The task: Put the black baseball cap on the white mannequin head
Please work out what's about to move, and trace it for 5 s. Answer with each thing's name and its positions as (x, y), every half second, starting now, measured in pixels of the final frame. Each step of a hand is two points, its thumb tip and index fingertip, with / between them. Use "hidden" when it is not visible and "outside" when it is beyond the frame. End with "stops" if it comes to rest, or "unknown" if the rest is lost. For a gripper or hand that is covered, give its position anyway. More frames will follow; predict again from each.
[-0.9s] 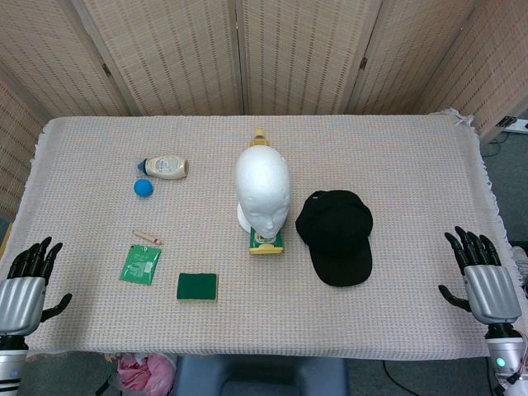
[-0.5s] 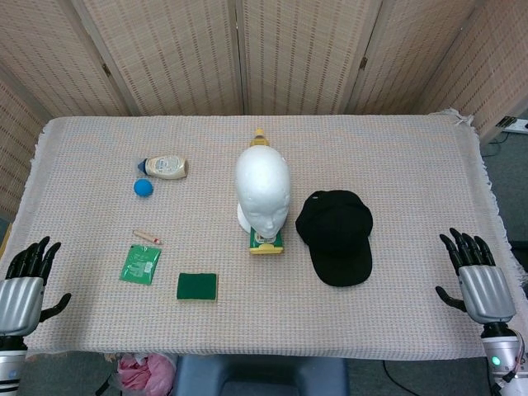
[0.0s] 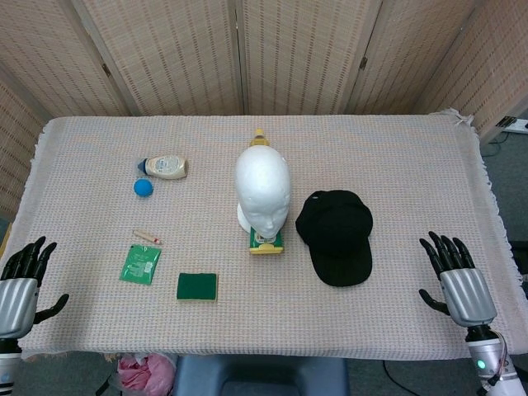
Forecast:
black baseball cap: (336, 235) (336, 235) (336, 235) (336, 235) (336, 235) (336, 235) (337, 232) (346, 214) (375, 179) (339, 165) (298, 162)
left robot hand: (67, 295)/(54, 243) (64, 295)/(50, 243) (58, 293)/(41, 241) (46, 289)/(27, 236) (35, 289)/(15, 235) (27, 289)/(5, 235) (24, 290)/(1, 236) stops
right robot hand: (421, 291)/(421, 240) (402, 303)/(395, 261) (384, 304)/(372, 269) (368, 298)/(358, 268) (358, 292)/(351, 265) (352, 285)/(346, 263) (352, 276)/(349, 258) (367, 257)/(368, 242) (385, 230)/(389, 220) (358, 221)/(361, 210) (326, 221)/(323, 209)

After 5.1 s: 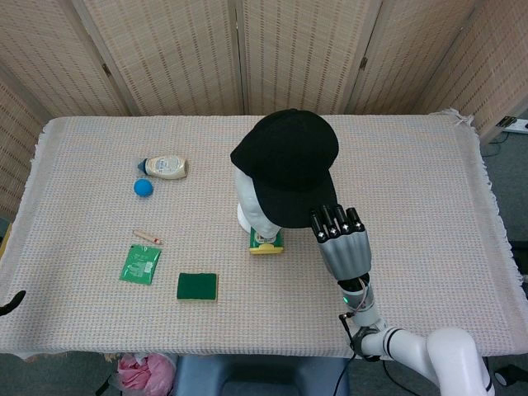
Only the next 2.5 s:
black baseball cap: (288, 165) (269, 178) (266, 181) (268, 193) stops
left robot hand: (24, 292)/(0, 238) (21, 293)/(0, 239) (20, 294)/(0, 240) (19, 294)/(0, 240) (24, 293)/(0, 241) (32, 298)/(11, 244)
right robot hand: (318, 224)/(313, 211) (290, 239)/(283, 227) (285, 238)/(277, 227) (289, 238)/(280, 216) (354, 253)/(355, 214) (411, 272)/(417, 223)

